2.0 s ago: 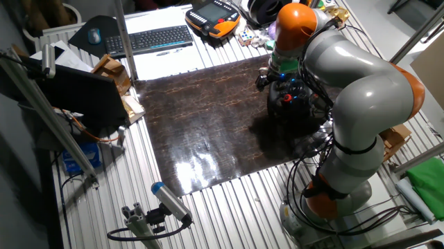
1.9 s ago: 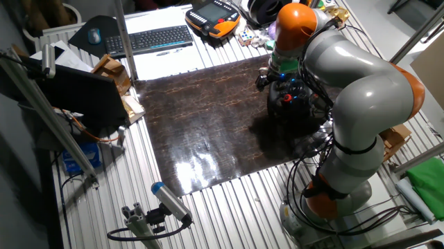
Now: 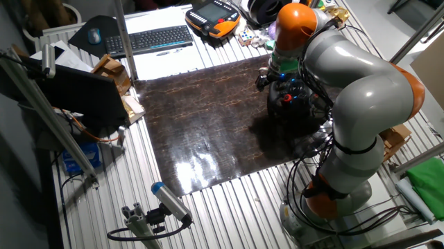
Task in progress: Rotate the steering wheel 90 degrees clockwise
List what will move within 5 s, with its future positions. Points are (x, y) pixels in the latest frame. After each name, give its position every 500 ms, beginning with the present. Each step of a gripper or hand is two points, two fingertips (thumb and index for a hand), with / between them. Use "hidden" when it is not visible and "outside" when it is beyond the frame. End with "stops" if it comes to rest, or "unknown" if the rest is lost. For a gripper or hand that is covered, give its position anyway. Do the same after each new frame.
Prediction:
human hand: outside outside outside outside outside outside (152, 5)/(152, 9) (112, 16)/(108, 21) (102, 31)/(93, 32) (102, 34)/(92, 35) (103, 35)/(91, 36)
gripper: (259, 90)/(276, 85) (259, 90)/(276, 85) (259, 90)/(276, 85) (261, 90)/(273, 87) (265, 89)/(269, 89) (266, 89)/(266, 89) (267, 88)/(267, 88) (267, 87)/(267, 87) (269, 85)/(269, 85) stops

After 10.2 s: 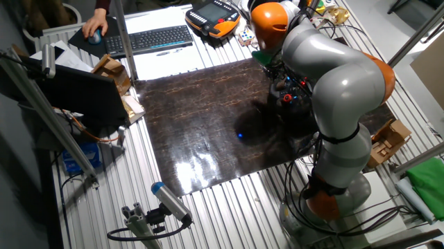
human hand: (103, 35)/(91, 36) (103, 35)/(91, 36) (103, 35)/(91, 36) (103, 35)/(91, 36) (103, 35)/(91, 36) (103, 35)/(91, 36) (103, 35)/(91, 36) (131, 15)/(123, 16) outside outside outside

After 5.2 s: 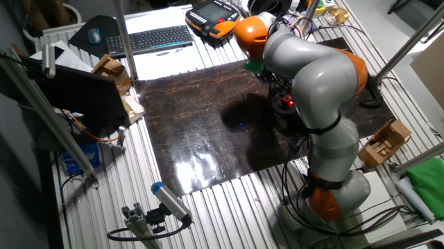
gripper: (264, 82)/(267, 83) (261, 81)/(271, 84) (260, 80)/(276, 85) (263, 82)/(276, 86) (265, 83)/(275, 86) (265, 84)/(274, 87) (268, 85)/(273, 87) (268, 85)/(273, 86) (269, 84)/(274, 86) (269, 82)/(274, 84) (271, 79)/(274, 81)

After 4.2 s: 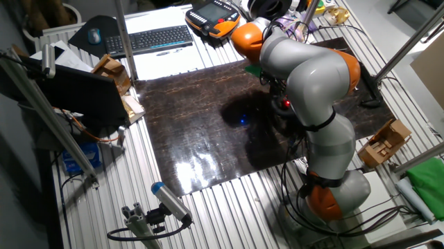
gripper: (269, 83)/(274, 85) (269, 82)/(274, 84) (271, 78)/(275, 80) (272, 76)/(276, 79) (274, 75)/(277, 78) (275, 75)/(278, 78) (275, 75)/(277, 77) (272, 74)/(276, 77) (273, 72)/(279, 78) (276, 73)/(280, 77) (278, 74)/(281, 77)

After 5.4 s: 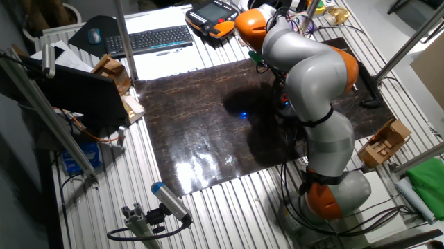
gripper: (277, 74)/(280, 77) (273, 75)/(273, 75) (274, 74)/(274, 75) (272, 72)/(276, 77) (274, 73)/(277, 77) (276, 73)/(278, 76) (277, 73)/(280, 77) (278, 74)/(281, 77) (276, 75)/(279, 77) (269, 75)/(276, 80) (269, 82)/(277, 86)

